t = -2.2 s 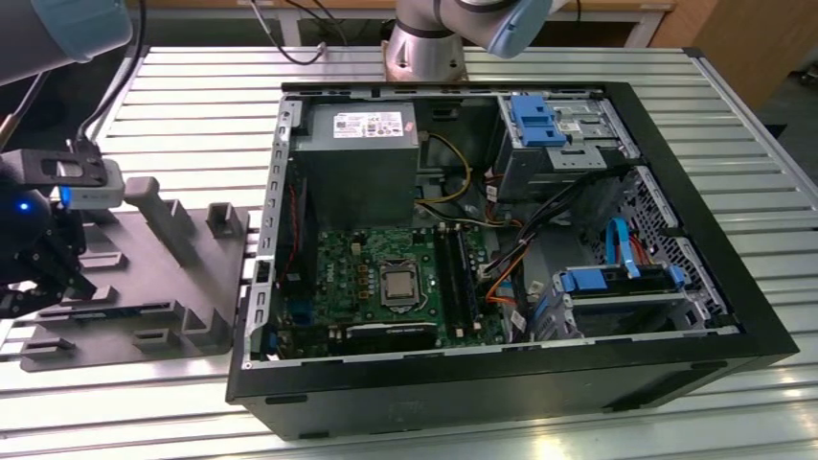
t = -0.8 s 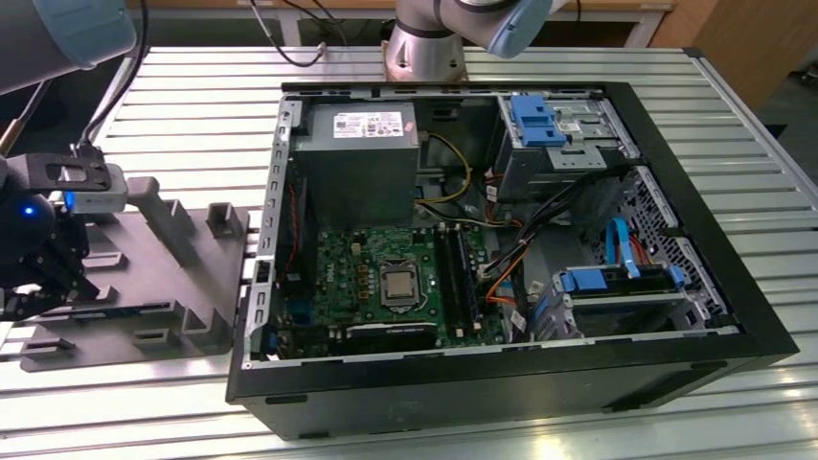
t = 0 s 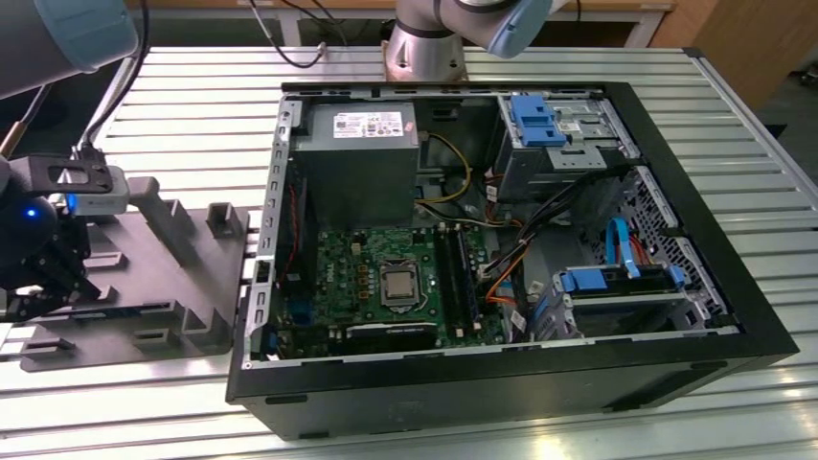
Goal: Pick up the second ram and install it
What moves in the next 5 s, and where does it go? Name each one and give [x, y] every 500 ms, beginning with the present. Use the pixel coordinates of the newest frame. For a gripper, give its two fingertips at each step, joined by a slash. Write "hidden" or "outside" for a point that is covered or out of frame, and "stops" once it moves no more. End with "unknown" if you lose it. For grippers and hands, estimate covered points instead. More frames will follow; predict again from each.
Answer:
gripper: [92, 303]/[91, 303] [92, 303]/[92, 304] [92, 303]/[92, 304] [95, 296]/[88, 312] [97, 292]/[87, 315] [96, 293]/[88, 316] [96, 294]/[88, 316] stops

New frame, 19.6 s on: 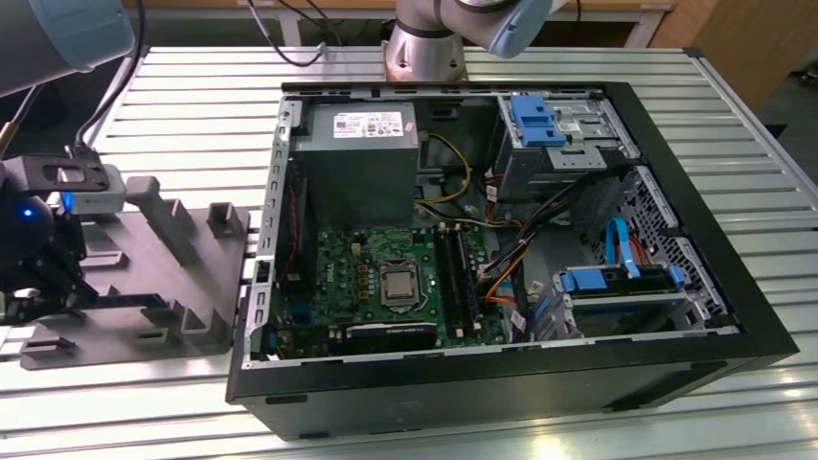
black RAM stick: [95, 303] [92, 301] [90, 299] [88, 297] [86, 296] [84, 293] [81, 290] [78, 288] [76, 284] [73, 281] [70, 278]
gripper: [89, 305]/[89, 307] [88, 304]/[87, 306] [86, 303]/[86, 304] [84, 301]/[83, 303] [81, 299]/[80, 300] [78, 296]/[77, 298] [75, 294]/[74, 296] [72, 291]/[71, 293] [68, 288]/[67, 290] [64, 285]/[63, 287] [61, 283]/[61, 284]

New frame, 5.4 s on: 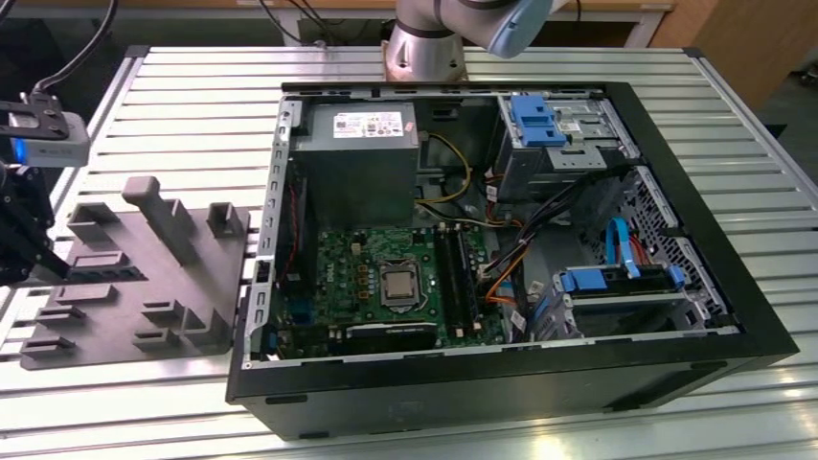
black RAM stick: [69, 276] [67, 274] [66, 273] [65, 270] [62, 268] [60, 266] [57, 263] [55, 261] [52, 257] [47, 253] [43, 248]
gripper: [60, 281]/[59, 282] [57, 278]/[57, 280] [55, 276]/[55, 278] [54, 274]/[53, 276] [52, 273]/[51, 274] [49, 270]/[48, 271] [46, 267]/[45, 269] [43, 264]/[42, 266] [39, 261]/[39, 263] [35, 258]/[34, 260] [30, 253]/[30, 255]

